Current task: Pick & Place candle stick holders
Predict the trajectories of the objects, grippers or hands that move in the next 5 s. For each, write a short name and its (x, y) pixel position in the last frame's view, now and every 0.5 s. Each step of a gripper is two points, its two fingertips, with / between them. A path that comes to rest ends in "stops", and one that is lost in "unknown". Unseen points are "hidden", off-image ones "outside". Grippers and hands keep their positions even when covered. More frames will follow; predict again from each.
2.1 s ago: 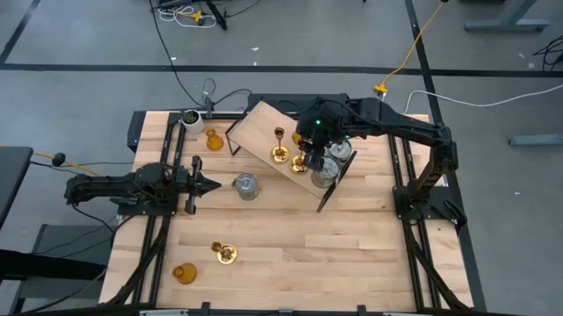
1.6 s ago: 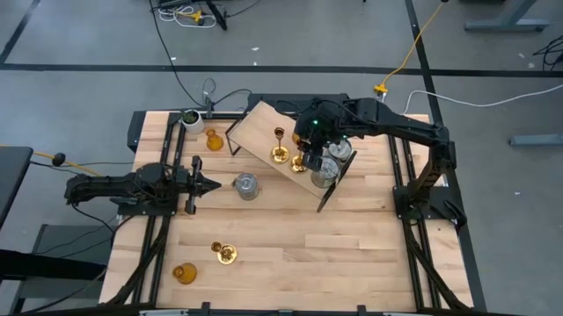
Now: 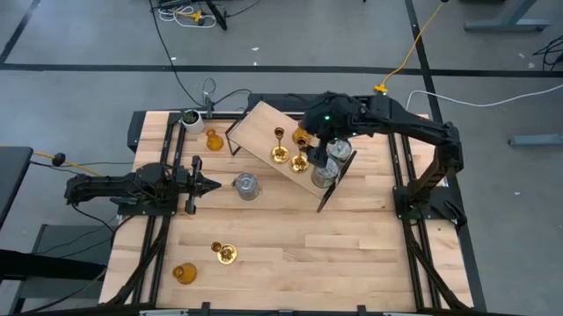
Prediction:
robot's right gripper: (301, 150)/(307, 127) (310, 142)/(316, 121) (321, 143)/(325, 131) (325, 135)/(325, 133) (325, 145)/(325, 145) (344, 161)/(344, 161) (352, 164)/(352, 163) (352, 169)/(352, 169) (352, 183)/(352, 183) (351, 186)/(351, 186) (349, 189)/(349, 189)

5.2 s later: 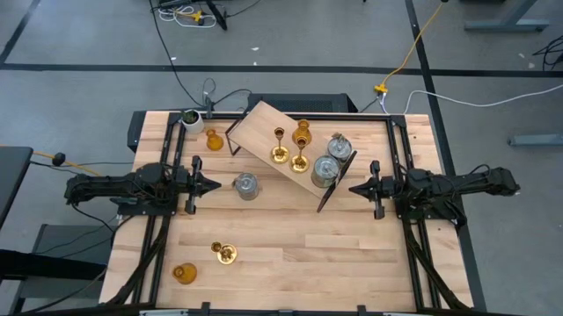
robot's left gripper: (221, 185)/(221, 185) (221, 185)/(221, 185) (221, 185)/(221, 185) (221, 185)/(221, 185) (221, 185)/(221, 185) (221, 185)/(221, 185) (221, 185)/(221, 185) (220, 183)/(219, 183) (214, 180)/(213, 181) (220, 173)/(220, 174) (235, 166)/(235, 171)

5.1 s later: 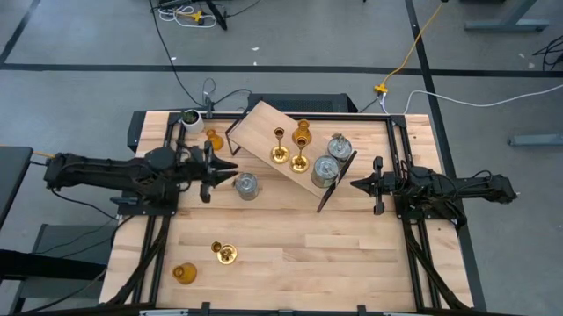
brass candlestick holder: (280, 148) (280, 148) (280, 148) (280, 148) (280, 148) (280, 148) (279, 148) (278, 145) (276, 137) (268, 108) (267, 99)
robot's left gripper: (238, 165)/(238, 172) (251, 151)/(254, 167) (266, 141)/(272, 160) (273, 135)/(281, 152) (277, 133)/(285, 150) (282, 134)/(288, 147) (282, 134)/(287, 143) (282, 134)/(285, 139) (280, 131)/(281, 132) (269, 91)/(270, 92) (270, 91)/(271, 92)

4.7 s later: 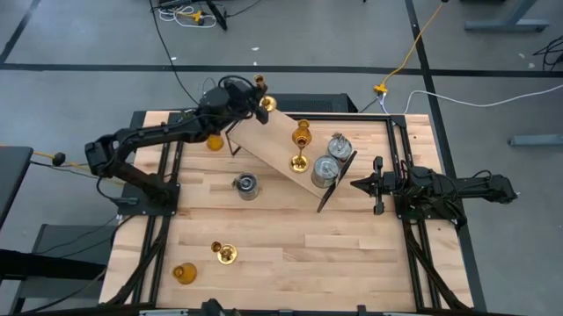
robot's left gripper: (266, 87)/(268, 88) (271, 93)/(272, 94) (272, 98)/(273, 99) (266, 92)/(267, 93) stops

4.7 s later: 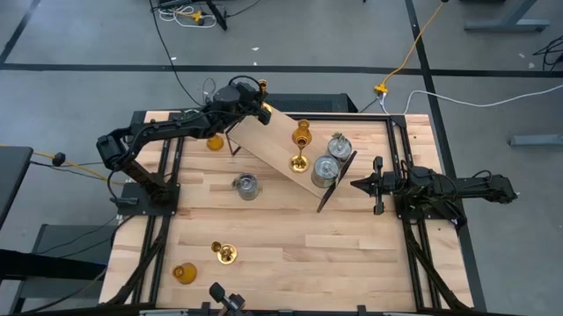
robot's left gripper: (265, 91)/(267, 93) (264, 89)/(266, 90) (265, 89)/(267, 90) (267, 91)/(269, 92) (266, 89)/(268, 90) (266, 89)/(267, 90) (264, 87)/(270, 92) (262, 86)/(274, 96) (258, 83)/(271, 94) (263, 98)/(275, 111) (283, 127)/(287, 144)

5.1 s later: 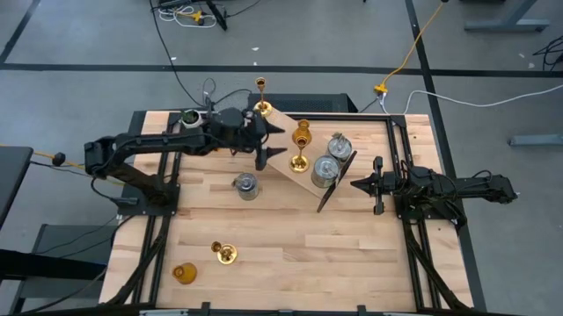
brass candlestick holder: (300, 156) (300, 156) (300, 156) (300, 156) (300, 156) (300, 156) (300, 156) (299, 155) (294, 147) (287, 139) (271, 124)
robot's left gripper: (285, 132)/(287, 149) (295, 146)/(296, 163) (298, 142)/(301, 159) (301, 139)/(305, 156) (303, 145)/(305, 155) (303, 146)/(305, 152) (303, 147)/(304, 151) (304, 148)/(304, 150) (302, 146)/(302, 147) (290, 131)/(290, 132) (275, 115)/(276, 116)

